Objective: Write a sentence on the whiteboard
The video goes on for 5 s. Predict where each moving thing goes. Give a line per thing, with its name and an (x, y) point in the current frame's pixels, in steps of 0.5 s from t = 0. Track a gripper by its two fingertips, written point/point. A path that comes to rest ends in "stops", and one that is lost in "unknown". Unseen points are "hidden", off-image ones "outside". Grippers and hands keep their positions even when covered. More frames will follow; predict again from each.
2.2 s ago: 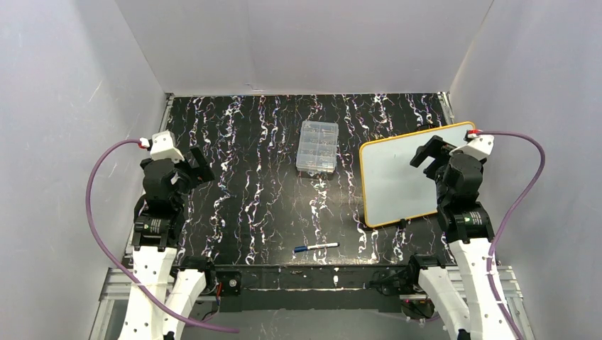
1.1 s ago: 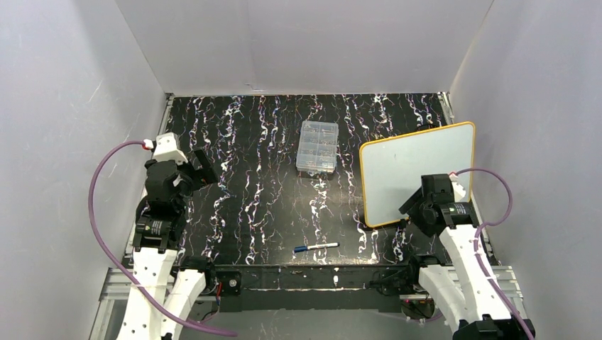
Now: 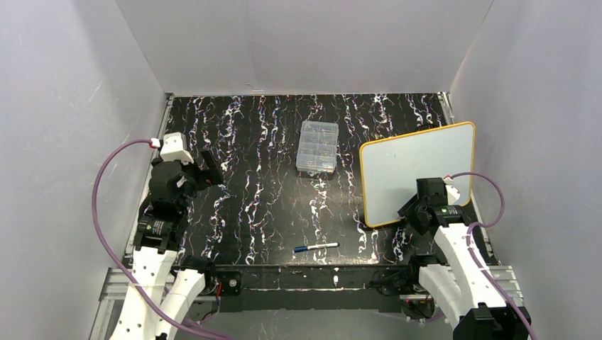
yellow-framed whiteboard: (418, 174) (420, 175) (424, 177) (430, 181) (425, 180) (415, 179) (406, 180) (399, 182) (394, 184) stops
robot's left gripper: (190, 168)/(218, 161) (191, 168)/(219, 161) (193, 167)/(221, 161) (194, 166)/(222, 160) (195, 166)/(224, 160) (201, 166)/(229, 161) (218, 164)/(243, 164) (280, 183)/(294, 188) (311, 171)/(322, 175) (329, 165)/(337, 169) (339, 171)/(339, 171)
robot's right gripper: (402, 213)/(413, 224) (402, 217)/(407, 223) (399, 218)/(404, 223) (395, 217)/(398, 220) (390, 214)/(394, 217) (368, 208)/(371, 209) (360, 208)/(362, 209) (353, 210)/(356, 211) (351, 215)/(353, 215) stops

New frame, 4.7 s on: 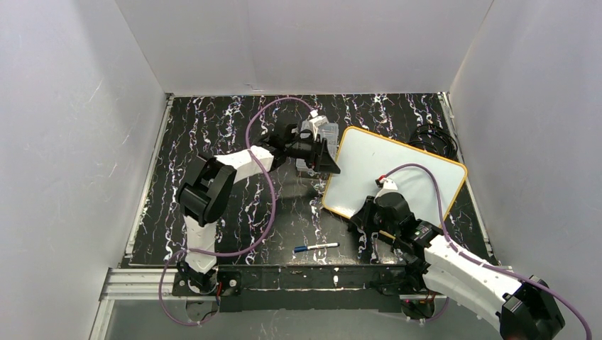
yellow-framed whiteboard: (394, 186) (396, 187) (396, 188) (388, 185) (366, 178) (345, 172) (325, 166) (318, 167) stops
robot's left gripper: (336, 168)/(340, 171) (338, 174)/(339, 174) (338, 176)/(338, 176) (338, 177)/(338, 177) (330, 179)/(330, 179) (297, 183)/(298, 183) (279, 189)/(279, 189) (265, 199)/(276, 202) (264, 204)/(277, 209) (289, 239)/(298, 251) (297, 247)/(304, 258)
robot's right gripper: (352, 218)/(355, 218) (356, 220)/(359, 221) (356, 222)/(364, 223) (355, 222)/(361, 222) (355, 221)/(356, 221) (330, 212)/(331, 212) (313, 210)/(315, 210) (309, 216)/(322, 210) (332, 207)/(352, 203) (348, 192)/(369, 191) (348, 192)/(370, 190)

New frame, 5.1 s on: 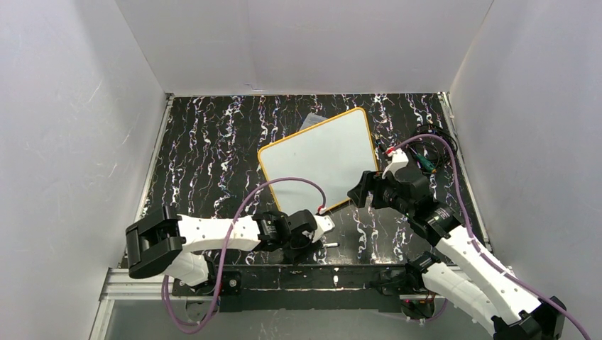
white marker: (318, 247) (318, 245) (320, 242) (323, 243) (325, 242) (325, 242) (326, 241) (335, 221) (346, 207) (353, 196) (354, 196)
robot's left gripper: (299, 247)/(305, 258) (304, 252)/(304, 253) (304, 250)/(304, 251) (307, 253)/(307, 253) (309, 251)/(310, 252) (308, 247)/(312, 256) (311, 253)/(311, 254) (304, 248)/(305, 249) (282, 246)/(283, 247) (251, 229)/(252, 229) (241, 208)/(242, 208)
robot's right gripper: (349, 192)/(370, 190) (348, 201)/(369, 199) (336, 234)/(351, 232) (330, 236)/(336, 236) (325, 244)/(328, 244) (325, 240)/(326, 240) (326, 240)/(327, 240) (341, 218)/(341, 218) (349, 210)/(350, 209) (355, 195)/(357, 194) (355, 195)/(357, 195)

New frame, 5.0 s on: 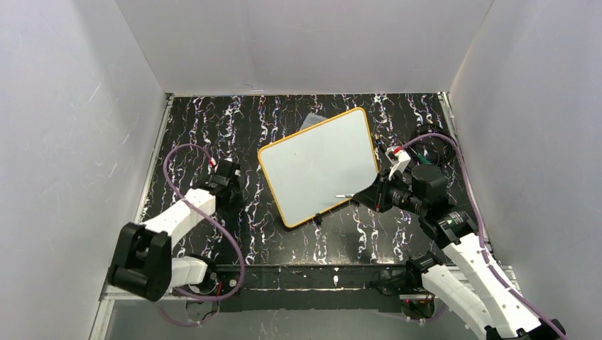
white marker: (354, 196) (354, 197) (353, 192) (336, 181) (314, 170) (291, 164) (289, 160) (289, 164) (291, 175) (291, 169) (291, 168)
robot's left gripper: (240, 208)/(241, 207) (233, 209)/(247, 205) (219, 186)/(244, 177) (248, 164)/(267, 165) (262, 159)/(268, 160) stops
robot's right gripper: (355, 196)/(357, 195) (354, 196)/(356, 196) (355, 193)/(357, 193) (344, 180)/(346, 179) (310, 170)/(312, 169) (291, 162)/(293, 161) (289, 159)/(291, 158) (288, 161)/(290, 160) (291, 175)/(293, 174) (290, 169)/(293, 167) (293, 166)/(295, 165)

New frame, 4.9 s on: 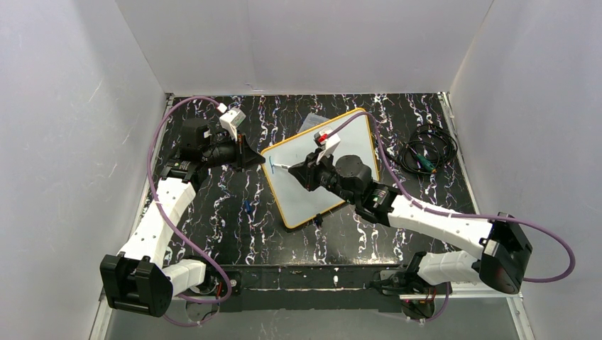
white marker: (291, 169) (294, 162) (294, 161) (299, 172) (301, 172) (302, 167) (303, 169) (305, 170) (306, 167) (307, 168) (309, 173)
robot's right gripper: (292, 168)/(294, 166) (294, 162)/(296, 160) (295, 160)/(297, 159) (299, 173)/(301, 172) (304, 168)/(307, 166) (305, 166)/(307, 164) (301, 168)/(304, 167) (304, 172)/(307, 171) (306, 166)/(308, 164) (305, 167)/(308, 166) (309, 172)/(311, 171)

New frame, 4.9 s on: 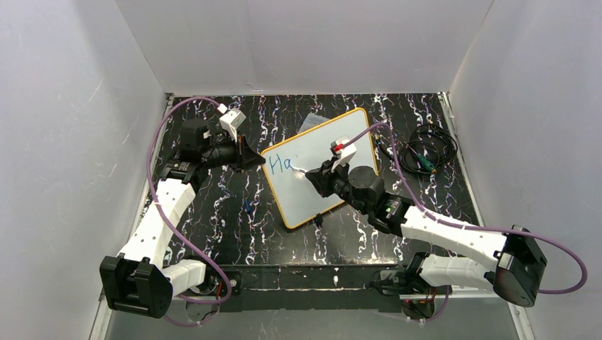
white marker: (309, 173) (310, 171) (313, 166) (312, 164) (314, 173) (315, 177) (311, 165) (316, 159) (314, 164) (317, 165) (321, 163)
robot's right gripper: (308, 172)/(311, 171) (309, 171)/(311, 170) (312, 165)/(315, 164) (311, 163)/(313, 162) (314, 169)/(316, 168) (315, 179)/(317, 177) (311, 162)/(313, 161) (316, 158)/(318, 158) (314, 165)/(316, 164) (314, 167)/(317, 166) (320, 163)/(322, 162)

